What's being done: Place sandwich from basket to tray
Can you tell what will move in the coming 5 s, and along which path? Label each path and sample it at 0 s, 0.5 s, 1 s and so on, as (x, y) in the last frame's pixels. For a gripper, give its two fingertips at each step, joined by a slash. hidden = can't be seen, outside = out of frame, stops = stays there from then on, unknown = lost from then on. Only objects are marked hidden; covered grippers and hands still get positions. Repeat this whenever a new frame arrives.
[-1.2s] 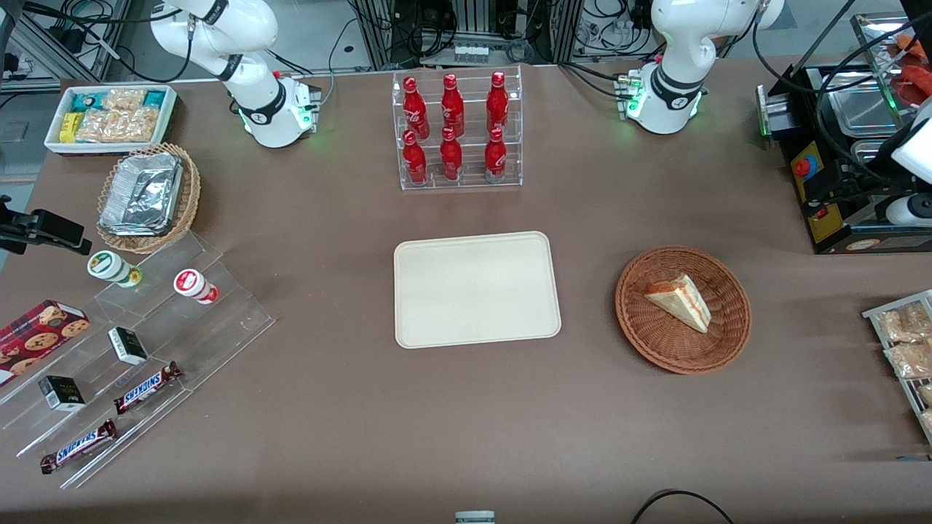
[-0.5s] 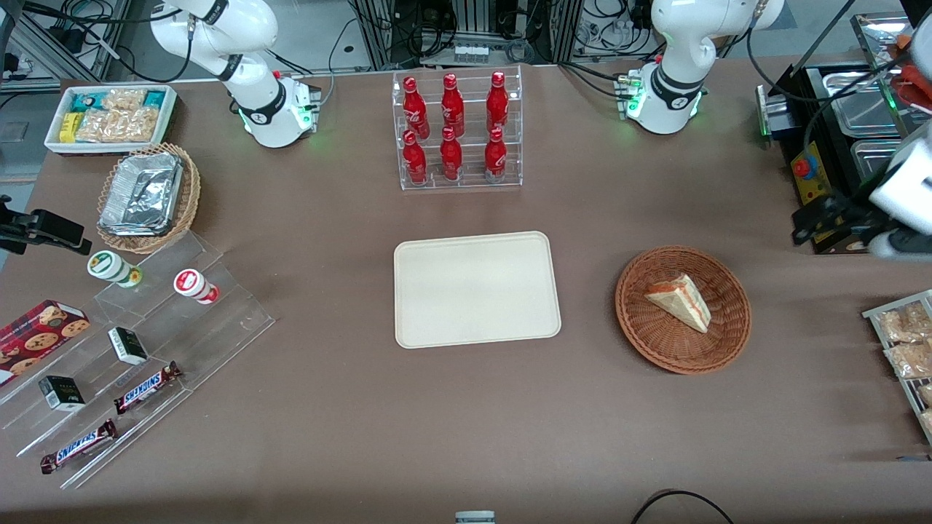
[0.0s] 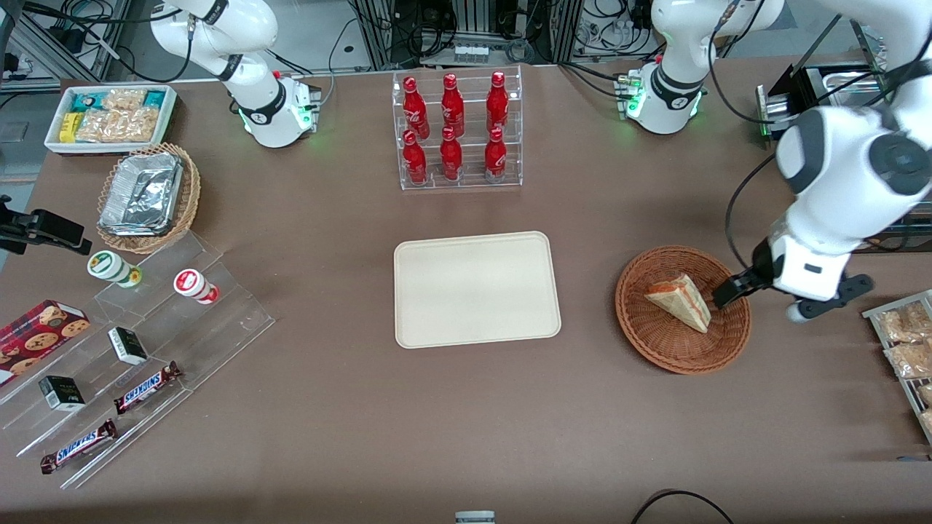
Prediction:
triangular sandwich: (681, 301) (681, 301) (681, 301) (682, 301) (690, 299) (678, 297) (589, 299) (513, 296) (485, 291) (477, 289) (470, 287)
gripper: (719, 305)/(759, 286) (694, 313)/(720, 288) (681, 307)/(704, 279) (671, 317)/(690, 289) (682, 310)/(692, 296) (687, 294)/(692, 288) (576, 292)/(584, 289) (505, 286)/(512, 285) (474, 285)/(480, 285) (464, 282)/(480, 283) (448, 284)/(488, 284)

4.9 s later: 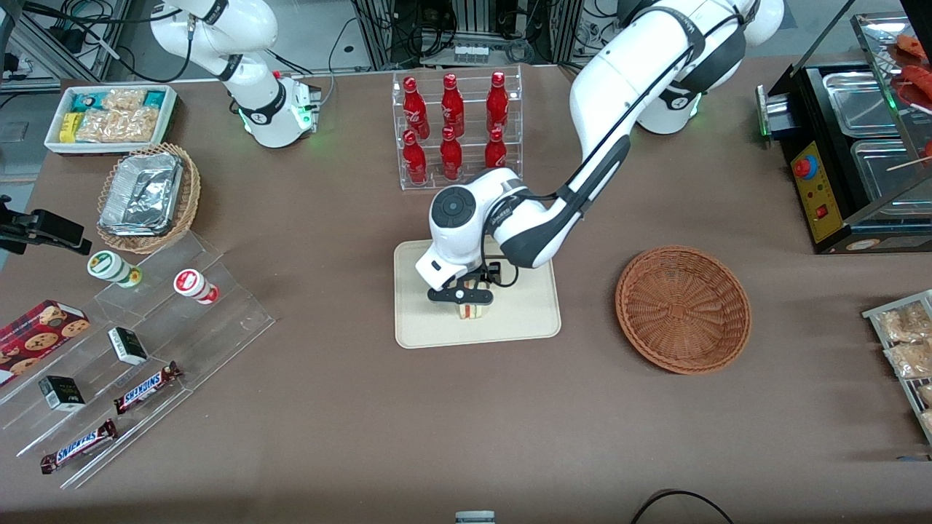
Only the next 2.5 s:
gripper: (450, 284)/(486, 285) (492, 303)/(537, 294) (629, 307)/(677, 290) (724, 252)/(778, 243) (797, 205)/(857, 203) (801, 200)/(860, 201)

